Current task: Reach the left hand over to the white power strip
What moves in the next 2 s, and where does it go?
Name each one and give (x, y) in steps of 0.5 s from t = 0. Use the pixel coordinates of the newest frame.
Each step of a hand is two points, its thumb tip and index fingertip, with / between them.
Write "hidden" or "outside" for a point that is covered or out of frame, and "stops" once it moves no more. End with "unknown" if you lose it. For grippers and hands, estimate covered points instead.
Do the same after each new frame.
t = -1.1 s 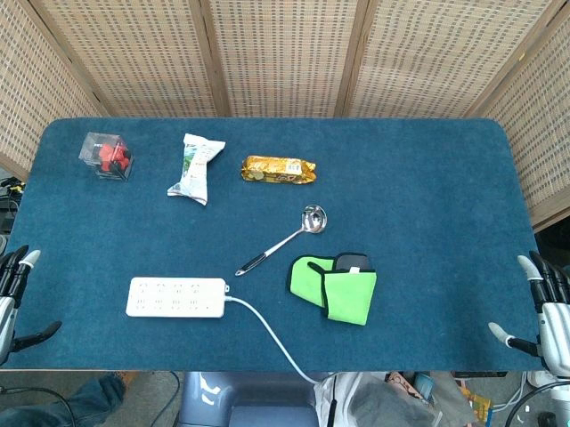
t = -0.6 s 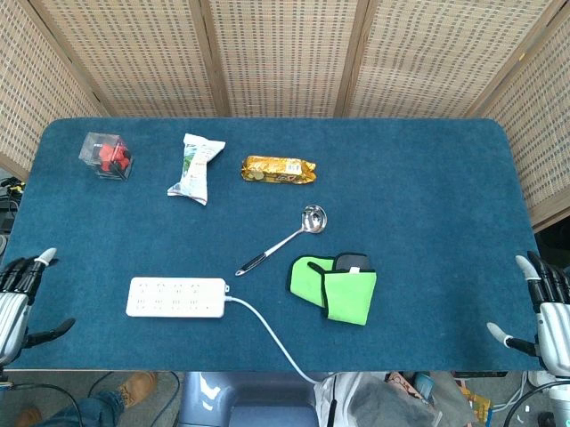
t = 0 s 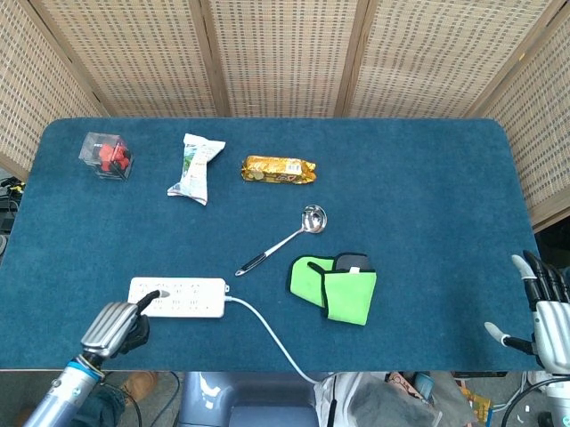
left robot hand: (145, 318)/(168, 294) (178, 314)/(198, 296) (190, 312)/(208, 297) (191, 312)/(209, 296) (172, 296)/(191, 271)

